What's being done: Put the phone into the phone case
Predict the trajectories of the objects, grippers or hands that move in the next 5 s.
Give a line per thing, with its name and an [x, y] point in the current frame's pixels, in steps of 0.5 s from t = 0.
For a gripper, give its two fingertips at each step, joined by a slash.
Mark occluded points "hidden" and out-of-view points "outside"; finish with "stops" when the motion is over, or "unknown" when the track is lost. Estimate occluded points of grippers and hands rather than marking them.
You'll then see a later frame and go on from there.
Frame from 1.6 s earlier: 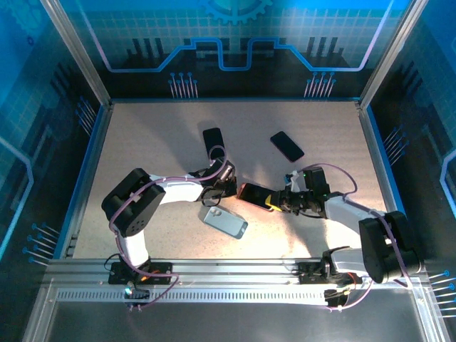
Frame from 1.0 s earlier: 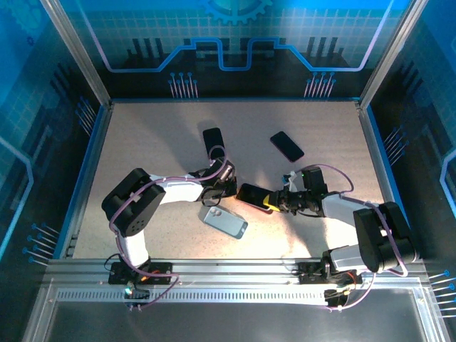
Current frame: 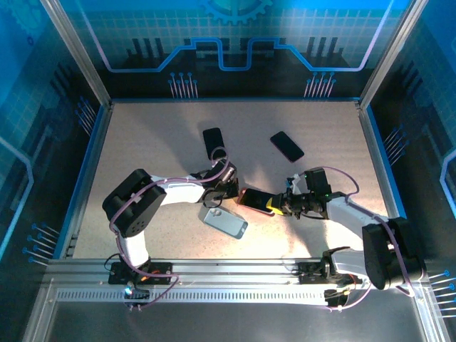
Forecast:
black phone: [261, 201] [258, 201] [255, 200] [253, 198] [251, 193] [250, 191] [251, 190] stops
red phone case: [256, 202] [255, 202] [253, 202] [252, 200] [250, 196] [249, 193] [250, 191] stops
robot's left gripper: [235, 191]/[235, 191] [235, 191]/[235, 191] [236, 190]/[236, 190] [236, 190]/[236, 190] [231, 185]/[232, 185] [231, 183]/[231, 183] [231, 183]/[231, 183] [229, 185]/[230, 185] [232, 182]/[232, 182] [234, 182]/[235, 182] [243, 184]/[243, 184]
robot's right gripper: [268, 206]/[269, 207] [266, 206]/[267, 207] [265, 206]/[265, 207] [264, 206]/[265, 207] [261, 198]/[262, 199] [261, 194]/[263, 197] [259, 190]/[265, 195] [258, 187]/[268, 193] [259, 186]/[272, 192] [260, 185]/[273, 191] [264, 186]/[272, 189]

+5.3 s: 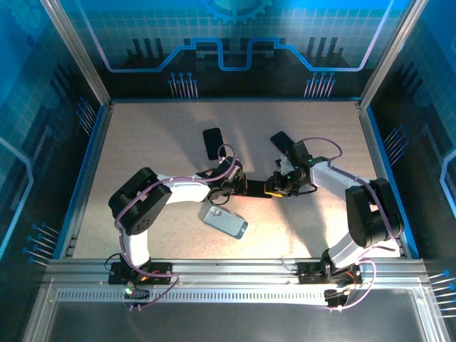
robot's left gripper: [243, 185]/[243, 185] [243, 185]/[243, 185] [243, 185]/[243, 185] [243, 185]/[243, 185] [242, 185]/[242, 185] [239, 184]/[239, 184] [236, 183]/[236, 183] [232, 181]/[232, 181] [230, 179]/[230, 179] [227, 177]/[227, 177] [231, 182]/[232, 182]
robot's right gripper: [266, 191]/[271, 193] [270, 195]/[270, 196] [271, 197]/[271, 197] [270, 198]/[270, 198] [269, 200]/[270, 200] [267, 201]/[268, 201] [266, 201]/[267, 201] [265, 202]/[266, 202] [263, 199]/[263, 199] [265, 179]/[266, 179] [267, 184]/[268, 184]

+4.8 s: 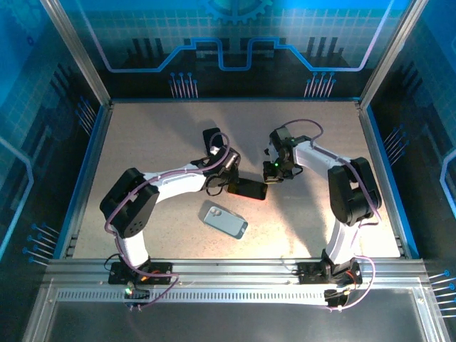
black phone: [248, 188] [248, 188] [247, 188] [248, 186] [248, 182] [248, 179] [251, 179] [252, 175] [248, 167] [243, 157] [238, 148]
red phone case: [248, 189] [248, 189] [247, 189] [248, 187] [248, 183] [248, 180] [251, 180] [251, 176] [247, 168] [243, 158] [238, 148]
robot's left gripper: [231, 175]/[231, 175] [229, 186]/[229, 186] [230, 186]/[230, 186] [232, 182]/[233, 182] [242, 166]/[242, 166] [231, 174]/[231, 174] [232, 182]/[232, 182] [238, 174]/[238, 174] [226, 169]/[226, 169] [214, 174]/[214, 174] [209, 175]/[209, 175]
robot's right gripper: [267, 182]/[268, 182] [267, 184]/[267, 184] [266, 187]/[266, 187] [266, 185]/[267, 185] [264, 187]/[264, 187] [262, 188]/[262, 188] [263, 199]/[263, 199] [260, 198]/[260, 198] [253, 182]/[253, 182] [246, 171]/[247, 171] [240, 158]/[240, 158]

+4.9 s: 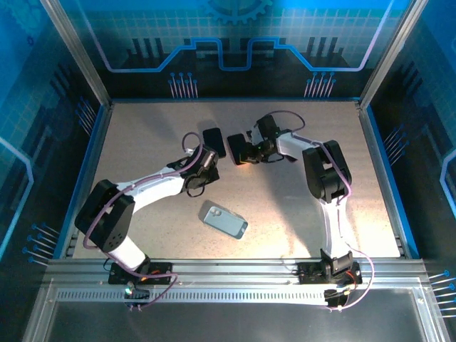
black phone: [239, 149] [236, 143] stops
red phone case: [239, 150] [236, 144] stops
robot's left gripper: [210, 174]/[210, 174] [206, 177]/[206, 177] [203, 177]/[203, 177] [213, 181]/[213, 181] [216, 179]/[216, 179] [216, 179]/[216, 179] [217, 180]/[217, 180] [220, 172]/[220, 172] [217, 172]/[217, 172] stops
robot's right gripper: [241, 161]/[242, 161] [236, 151]/[236, 151] [255, 131]/[263, 133] [290, 140]/[299, 143] [292, 146]/[302, 149] [286, 153]/[296, 156] [281, 150]/[297, 151] [275, 149]/[296, 148] [270, 147]/[290, 146] [273, 150]/[289, 150] [274, 152]/[288, 151]

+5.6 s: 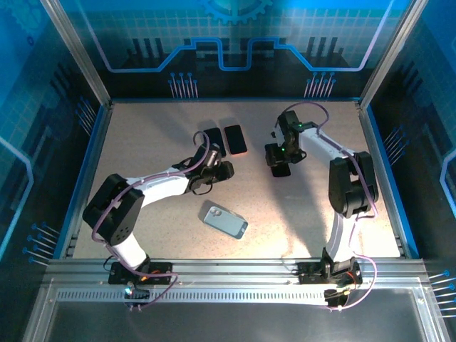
purple-edged black phone: [279, 161] [270, 167] [262, 172] [258, 175] [256, 175] [254, 177] [246, 175] [236, 168] [240, 160] [245, 158] [246, 155]
robot's left gripper: [221, 172]/[230, 170] [234, 169]/[242, 165] [237, 168]/[246, 164] [238, 167]/[247, 163] [240, 164]/[248, 161] [247, 159]/[248, 159] [243, 157]/[244, 156] [220, 155]/[221, 154] [225, 144]/[226, 144] [233, 146]/[233, 145] [231, 144]/[232, 143]
robot's right gripper: [271, 163]/[285, 161] [260, 174]/[273, 170] [254, 174]/[266, 171] [251, 177]/[263, 173] [249, 176]/[261, 173] [248, 177]/[260, 174] [249, 172]/[261, 172] [261, 168]/[270, 174] [259, 164]/[264, 171] [253, 162]/[257, 169] [254, 161]/[254, 162]

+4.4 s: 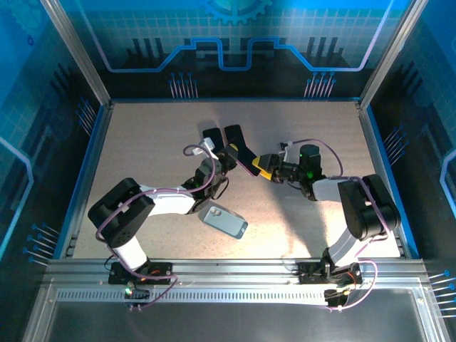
purple-edged black phone: [244, 158] [246, 156] [247, 156] [249, 161] [254, 165] [256, 172] [260, 173] [260, 177] [250, 187] [241, 195] [236, 196]
light blue phone case: [226, 222] [226, 222] [226, 222] [226, 222] [226, 222] [226, 222] [238, 212] [235, 200] [233, 199] stops
robot's left gripper: [232, 146]/[233, 146] [232, 144]/[233, 143] [226, 153]/[234, 148] [217, 157]/[228, 151] [211, 184]/[213, 184] [220, 216]/[221, 216] [233, 205]/[233, 205] [226, 193]/[226, 193] [214, 181]/[214, 181] [201, 192]/[201, 192] [205, 193]/[205, 193]
robot's right gripper: [254, 162]/[258, 169] [253, 162]/[254, 164] [254, 162]/[254, 163] [257, 166]/[258, 166] [262, 169]/[263, 170] [265, 176]/[267, 177] [270, 176]/[271, 177] [270, 179]/[272, 179] [263, 190]/[265, 191] [248, 197]/[249, 198] [244, 198]/[246, 199]

